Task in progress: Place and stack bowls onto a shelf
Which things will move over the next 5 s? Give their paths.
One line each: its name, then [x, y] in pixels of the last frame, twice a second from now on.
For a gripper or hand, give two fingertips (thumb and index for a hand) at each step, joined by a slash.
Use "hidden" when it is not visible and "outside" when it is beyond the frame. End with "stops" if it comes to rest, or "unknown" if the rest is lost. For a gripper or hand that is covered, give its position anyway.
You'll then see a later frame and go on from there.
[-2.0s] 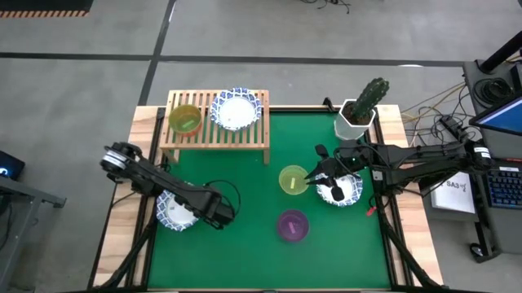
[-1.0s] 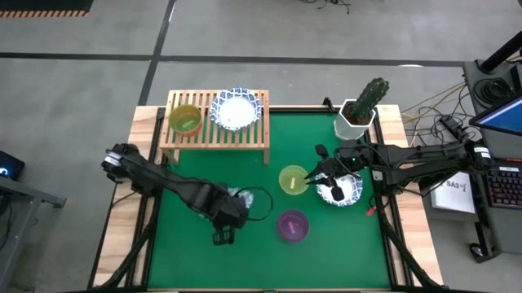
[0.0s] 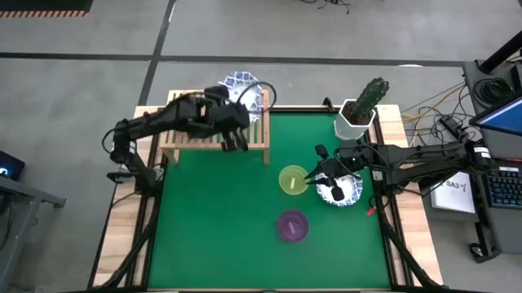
blue patterned paper bowl: [237, 95] [237, 100] [237, 106] stops
green plastic bowl: [294, 180] [294, 180] [294, 180] [294, 180] [294, 180] [294, 180] [294, 180] [293, 179] [286, 177] [277, 174] [242, 160]
robot's left gripper: [236, 116]/[236, 116] [234, 116]/[234, 116] [236, 114]/[237, 119] [235, 113]/[238, 123] [254, 145]/[257, 157] [280, 176]/[280, 189] [288, 182]/[287, 193] [287, 188]/[286, 195] [284, 193]/[284, 193] [277, 193]/[277, 193] [243, 176]/[243, 176]
robot's right gripper: [305, 184]/[304, 180] [305, 181]/[304, 178] [305, 181]/[304, 178] [305, 181]/[304, 178] [303, 170]/[303, 167] [302, 168]/[302, 165] [306, 168]/[306, 164] stops

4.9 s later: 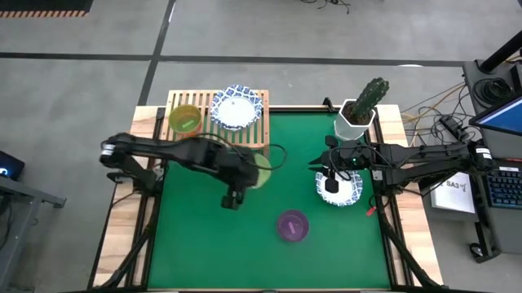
green plastic bowl: [254, 170] [193, 120] [181, 109] [183, 111] [184, 112] [184, 114] stops
robot's left gripper: [252, 185]/[252, 185] [199, 134]/[199, 134] [186, 118]/[186, 118] [192, 120]/[192, 120] [191, 116]/[192, 117] [191, 114]/[194, 117] [189, 105]/[191, 106] [191, 115]/[191, 115] [205, 124]/[205, 124] [226, 172]/[226, 172] [227, 181]/[227, 181]

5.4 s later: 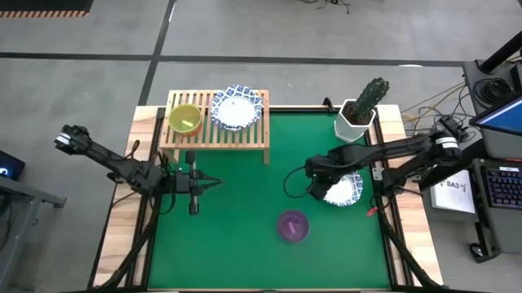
blue patterned paper bowl: [339, 186] [339, 186] [339, 186] [307, 159] [276, 132] [244, 104] [241, 105] [238, 106] stops
robot's left gripper: [223, 181]/[223, 181] [223, 181]/[223, 181] [223, 181]/[223, 181] [219, 173]/[219, 173] [215, 170]/[215, 170] [215, 170]/[215, 170] [215, 170]/[215, 170] [215, 170]/[215, 170] [215, 171]/[215, 171] [219, 174]/[219, 174] [240, 192]/[240, 192]
robot's right gripper: [320, 185]/[322, 183] [314, 193]/[320, 187] [317, 196]/[319, 193] [306, 189]/[306, 189] [281, 141]/[282, 140] [251, 125]/[251, 125] [246, 119]/[246, 115] [247, 121]/[249, 114] [241, 119]/[243, 115] [243, 125]/[244, 124] [260, 180]/[259, 178]

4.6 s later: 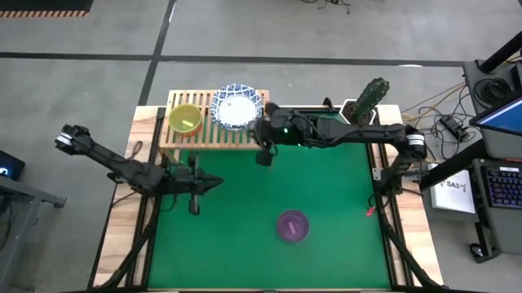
purple plastic bowl: [293, 225] [293, 225] [293, 225] [293, 225] [287, 220] [282, 215] [275, 204] [266, 191] [261, 183] [261, 184] [260, 195]
robot's left gripper: [223, 179]/[223, 179] [243, 196]/[243, 196] [250, 209]/[250, 209] [248, 211]/[248, 211] [249, 209]/[249, 209] [249, 208]/[249, 208] [242, 183]/[244, 188] [244, 172]/[250, 180] [254, 174]/[259, 181] [254, 175]/[256, 178] [256, 180]/[256, 180]
robot's right gripper: [247, 134]/[247, 132] [263, 185]/[263, 183] [293, 214]/[288, 204] [296, 218]/[293, 207] [293, 213]/[292, 203] [283, 208]/[283, 208] [261, 181]/[261, 181] [258, 169]/[258, 169] [260, 168]/[260, 168] [259, 171]/[259, 170] [256, 180]/[256, 173]

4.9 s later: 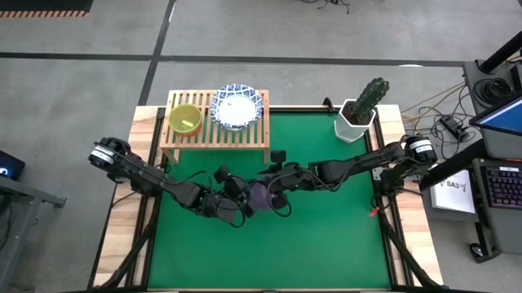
green plastic bowl: [185, 118] [185, 118] [185, 118] [185, 118] [185, 118] [185, 118] [185, 118] [185, 118] [195, 125] [206, 133] [206, 129]
orange and green nested bowls: [185, 120] [185, 120] [185, 120] [185, 120] [185, 120] [185, 120] [185, 120] [185, 120] [195, 127] [207, 135] [206, 131]
purple plastic bowl: [260, 195] [259, 196] [249, 188] [197, 128] [179, 115] [181, 113] [181, 111] [184, 116] [194, 123] [206, 131] [205, 127]
robot's left gripper: [256, 180]/[256, 180] [254, 181]/[254, 181] [241, 173]/[241, 173] [188, 117]/[188, 117] [161, 106]/[161, 106] [164, 105]/[164, 105] [163, 102]/[165, 102] [165, 102]/[171, 105] [200, 144]/[204, 148] [219, 176]/[220, 180] [200, 142]/[203, 145]
robot's right gripper: [256, 180]/[256, 174] [256, 180]/[257, 172] [272, 170]/[273, 162] [281, 160]/[282, 152] [281, 157]/[282, 150] [281, 157]/[282, 150] [281, 157]/[282, 150] [281, 157]/[282, 150] [284, 162]/[283, 154] [291, 159]/[291, 152] [293, 161]/[293, 154]

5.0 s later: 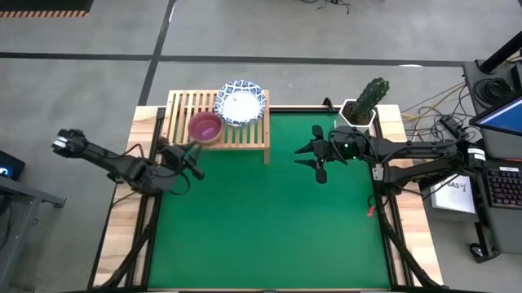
blue patterned paper bowl: [241, 103] [242, 102] [240, 98] [237, 95] [234, 91] [237, 94] [239, 96] [241, 100] stops
blue patterned paper bowl: [241, 102] [242, 100] [240, 97] [237, 93] [234, 90] [237, 92] [239, 95] [241, 98] stops
blue patterned paper bowl: [240, 106] [241, 103] [239, 100] [237, 96] [234, 93] [237, 95] [239, 98] [241, 102] stops
green plastic bowl: [206, 129] [206, 122] [204, 120] [203, 118] [201, 116] [201, 116] [201, 116] [201, 116] [201, 115] [200, 113] [199, 111]
orange and green nested bowls: [206, 131] [206, 125] [205, 122] [204, 120] [202, 118] [202, 118] [202, 118] [202, 118] [202, 118] [201, 115] [200, 113]
purple plastic bowl: [205, 127] [205, 120] [204, 118] [203, 116] [201, 114] [201, 114] [201, 114] [201, 114] [201, 113] [200, 111] [199, 109]
human hand: outside outside outside outside [297, 291]/[303, 282] [279, 291]/[279, 283] [268, 291]/[262, 286] outside outside outside outside
robot's left gripper: [200, 142]/[203, 145] [191, 126]/[195, 128] [206, 134]/[209, 137] [193, 125]/[196, 127] [187, 122]/[191, 124] [190, 125]/[194, 127] [195, 128]/[199, 131] [199, 130]/[202, 133] [209, 135]/[212, 139] [208, 131]/[212, 133] [197, 125]/[201, 127]
robot's right gripper: [293, 161]/[293, 154] [293, 160]/[292, 153] [271, 106]/[272, 106] [254, 101]/[254, 101] [249, 81]/[249, 81] [233, 88]/[233, 88] [233, 103]/[233, 103] [234, 113]/[234, 113] [236, 119]/[236, 119] [262, 122]/[262, 122] [268, 104]/[268, 104]

